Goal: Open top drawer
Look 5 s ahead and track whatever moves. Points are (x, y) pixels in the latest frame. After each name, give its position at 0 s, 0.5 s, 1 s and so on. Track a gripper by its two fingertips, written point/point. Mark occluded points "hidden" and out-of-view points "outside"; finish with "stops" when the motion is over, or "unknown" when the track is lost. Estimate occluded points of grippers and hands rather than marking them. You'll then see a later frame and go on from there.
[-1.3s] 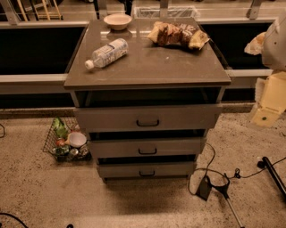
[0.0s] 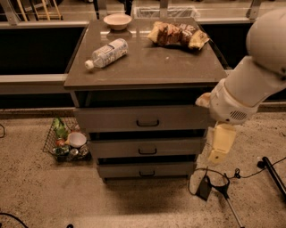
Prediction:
gray drawer with black handle: (148, 111) (148, 111) (148, 111) (148, 111) (148, 111) (148, 111) (148, 111) (148, 111) (148, 111) (148, 113) (148, 118)
robot gripper: (214, 162)/(197, 103) (206, 165)/(191, 109) (197, 168)/(185, 115) (195, 161)/(183, 110) (192, 153)/(181, 106) (189, 147)/(179, 102) (187, 143)/(176, 100) (184, 139)/(173, 97) (178, 134)/(170, 101) (174, 129)/(169, 107) (173, 130)/(169, 116)

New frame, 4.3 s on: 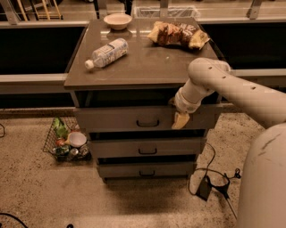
gray drawer with black handle: (148, 111) (148, 116) (148, 120) (149, 121) (149, 122) (149, 122) (149, 122) (149, 125) (150, 129) (151, 134) (151, 134)
robot gripper: (175, 128)/(169, 105) (174, 129)/(169, 113) (173, 133)/(169, 120) (174, 135)/(169, 123) (176, 143)/(168, 123) (179, 152)/(166, 122) (181, 162)/(164, 121) (179, 159)/(166, 129) (176, 155)/(169, 137) (178, 160)/(172, 147) (178, 160)/(172, 147)

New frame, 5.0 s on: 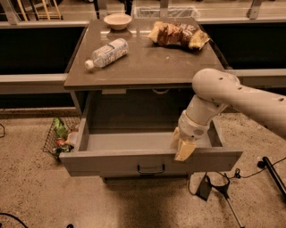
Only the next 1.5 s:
robot gripper: (178, 160)/(172, 147) (178, 160)/(172, 147) (189, 159)/(175, 129) (200, 159)/(177, 110)

